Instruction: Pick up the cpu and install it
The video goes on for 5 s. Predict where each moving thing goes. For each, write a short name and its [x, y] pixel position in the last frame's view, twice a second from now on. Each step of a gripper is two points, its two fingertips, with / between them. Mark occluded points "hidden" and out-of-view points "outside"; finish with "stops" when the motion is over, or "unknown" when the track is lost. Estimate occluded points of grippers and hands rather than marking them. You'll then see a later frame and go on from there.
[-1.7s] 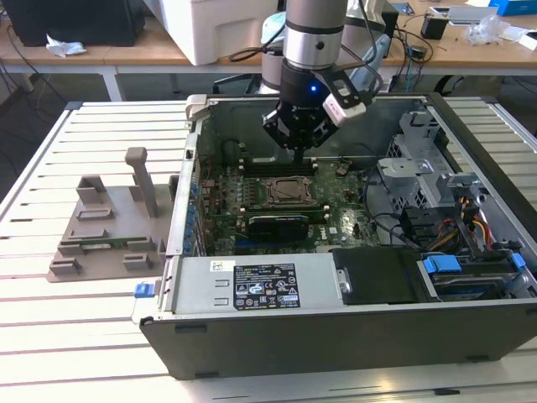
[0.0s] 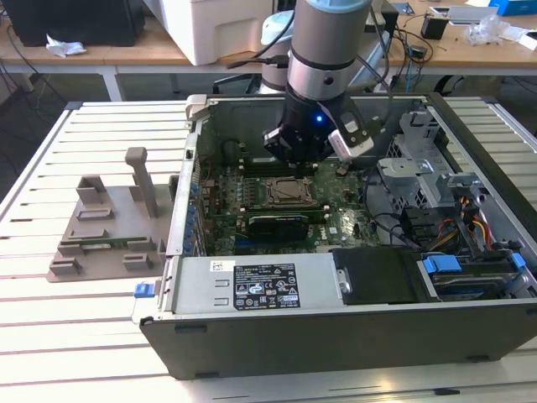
metal CPU socket lever: [305, 192] [305, 192] [302, 195] [298, 198] [293, 201] [289, 203] [286, 205] stops
gripper: [298, 175]/[297, 175] [298, 181]/[298, 181] [297, 187]/[296, 187] [290, 193]/[289, 193] [281, 199]/[281, 199] [274, 203]/[273, 203] [268, 204]/[268, 204] [265, 205]/[264, 205] stops

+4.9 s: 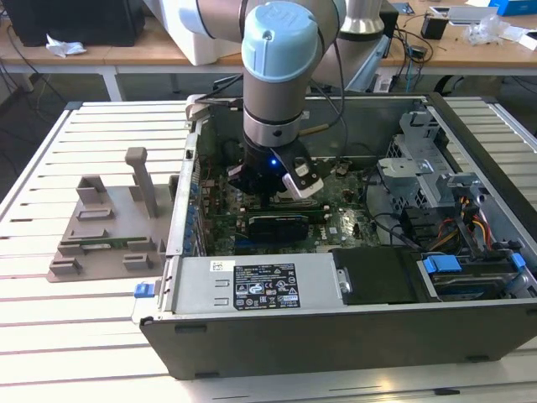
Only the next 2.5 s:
gripper: [264, 203]/[264, 203] [267, 197]/[267, 197] [286, 191]/[285, 191] [291, 192]/[291, 192] [293, 184]/[292, 184] [294, 172]/[293, 172]

